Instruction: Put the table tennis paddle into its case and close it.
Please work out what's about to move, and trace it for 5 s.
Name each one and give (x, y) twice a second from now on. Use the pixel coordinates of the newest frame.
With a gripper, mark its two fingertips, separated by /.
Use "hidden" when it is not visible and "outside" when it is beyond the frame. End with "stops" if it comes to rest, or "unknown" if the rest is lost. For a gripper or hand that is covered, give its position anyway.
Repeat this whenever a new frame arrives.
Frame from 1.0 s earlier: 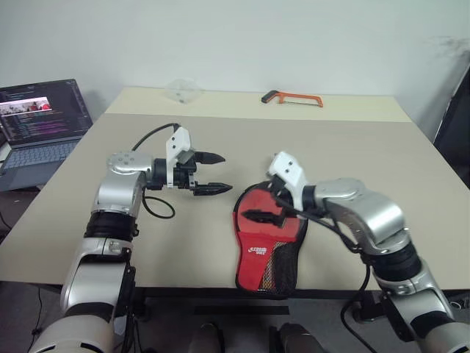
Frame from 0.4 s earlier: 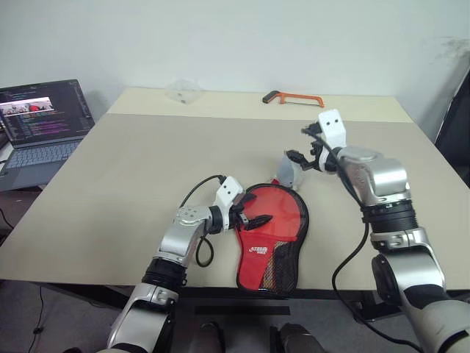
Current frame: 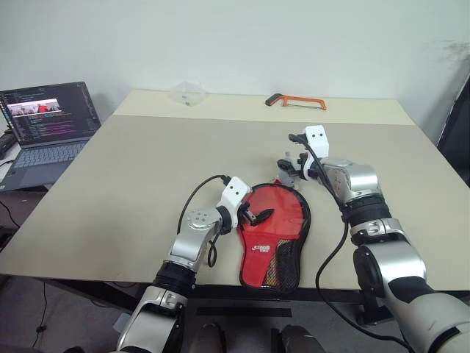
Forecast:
blue and white plush whale keychain: (289, 171) (289, 169) (289, 169) (289, 168) (311, 158) (338, 175) (352, 213) (335, 265) (323, 309) (323, 288) (328, 268)
left gripper: (258, 195)/(275, 210) (260, 187)/(278, 208) (269, 195)/(286, 213) (278, 204)/(294, 218) (278, 205)/(295, 219) (279, 207)/(296, 221) (281, 210)/(298, 225) (282, 211)/(299, 226) (283, 212)/(299, 227) (281, 209)/(298, 228) (266, 199)/(278, 226)
right gripper: (298, 155)/(278, 162) (295, 162)/(274, 174) (296, 163)/(278, 174) (296, 164)/(283, 173) (314, 154)/(298, 165) (338, 168)/(327, 182) (352, 204)/(347, 221) (339, 256)/(339, 275) (328, 300)/(331, 322) (324, 277)/(327, 304) (321, 250)/(330, 286)

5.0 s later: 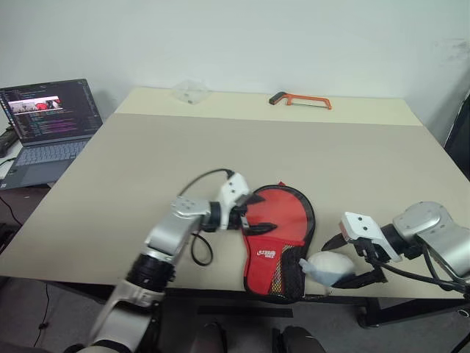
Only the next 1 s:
left gripper: (266, 199)/(278, 226) (173, 182)/(181, 214) (145, 184)/(157, 214)
right gripper: (321, 250)/(330, 286) (372, 208)/(374, 243) (380, 203)/(379, 237)

